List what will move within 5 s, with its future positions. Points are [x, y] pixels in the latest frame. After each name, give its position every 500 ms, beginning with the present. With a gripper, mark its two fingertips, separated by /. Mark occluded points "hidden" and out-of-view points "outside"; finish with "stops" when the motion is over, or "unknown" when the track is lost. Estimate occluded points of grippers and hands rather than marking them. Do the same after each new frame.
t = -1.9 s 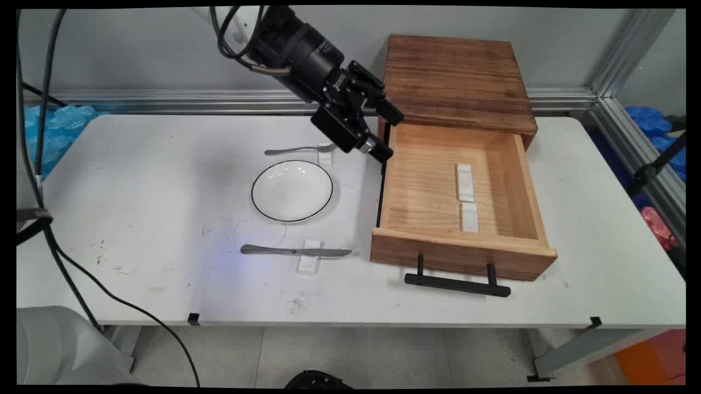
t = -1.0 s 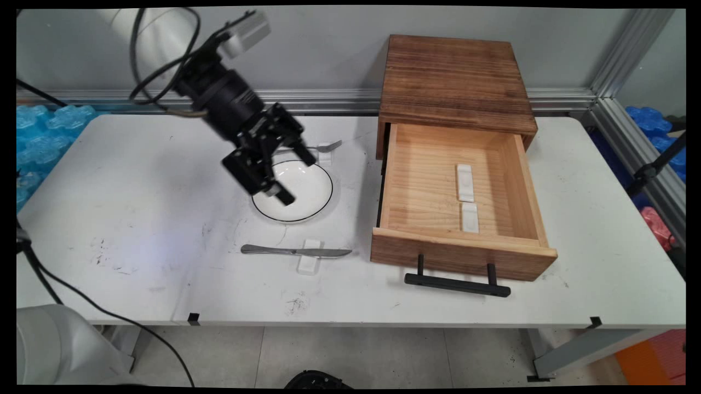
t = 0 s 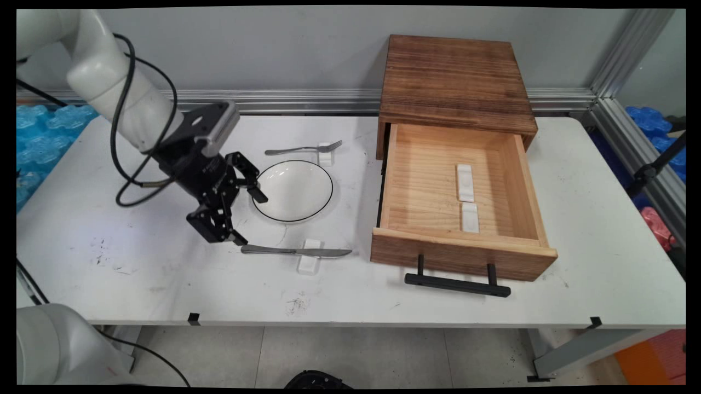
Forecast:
black robot gripper: [244, 243]/[265, 200] [251, 254]/[269, 211] [258, 264]/[273, 222] [266, 271]/[279, 230] [273, 271]/[286, 230] [281, 271]/[292, 231] [285, 270]/[296, 231] [287, 270]/[298, 231] [290, 266]/[299, 236] [295, 255]/[298, 248] [295, 254]/[298, 248]

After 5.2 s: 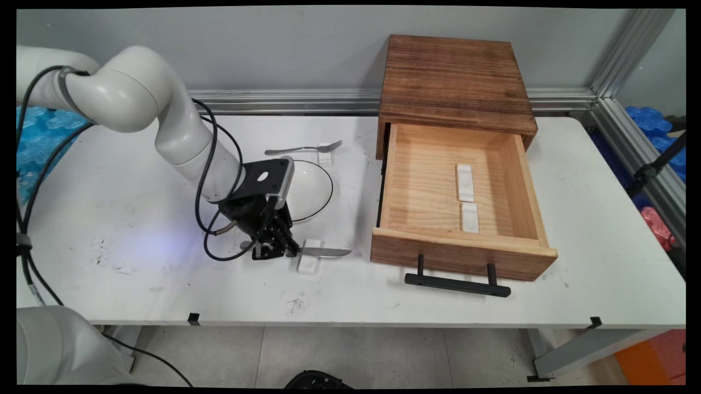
silver table knife: [296, 250] [296, 245] [296, 229] [304, 208] [344, 185] [388, 168] [431, 171] [453, 179] [460, 186] [467, 193] [467, 201]
black robot gripper: [295, 254]/[298, 247] [292, 249]/[296, 242] [292, 233]/[296, 225] [300, 212]/[305, 204] [338, 191]/[342, 183] [381, 174]/[384, 167] [424, 177]/[427, 169] [446, 185]/[448, 177] [453, 191]/[455, 184] [461, 198]/[462, 191] [460, 205]/[461, 198]

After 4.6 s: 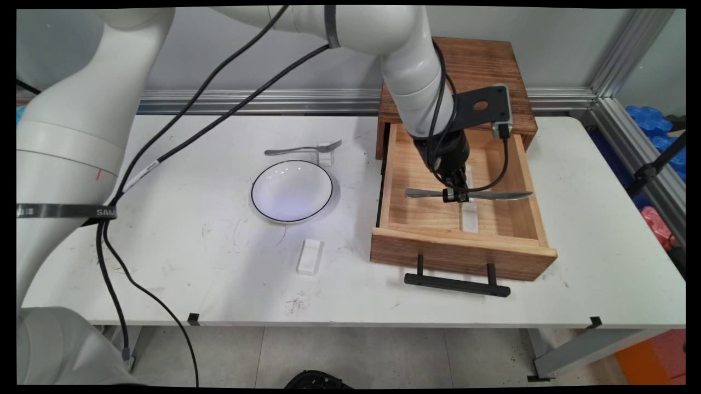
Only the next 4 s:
silver table knife: [469, 195] [466, 202] [463, 208] [461, 210] stops
black robot gripper: [462, 199]/[463, 193] [459, 207]/[461, 199] [457, 213]/[458, 205] [456, 216]/[457, 208] stops

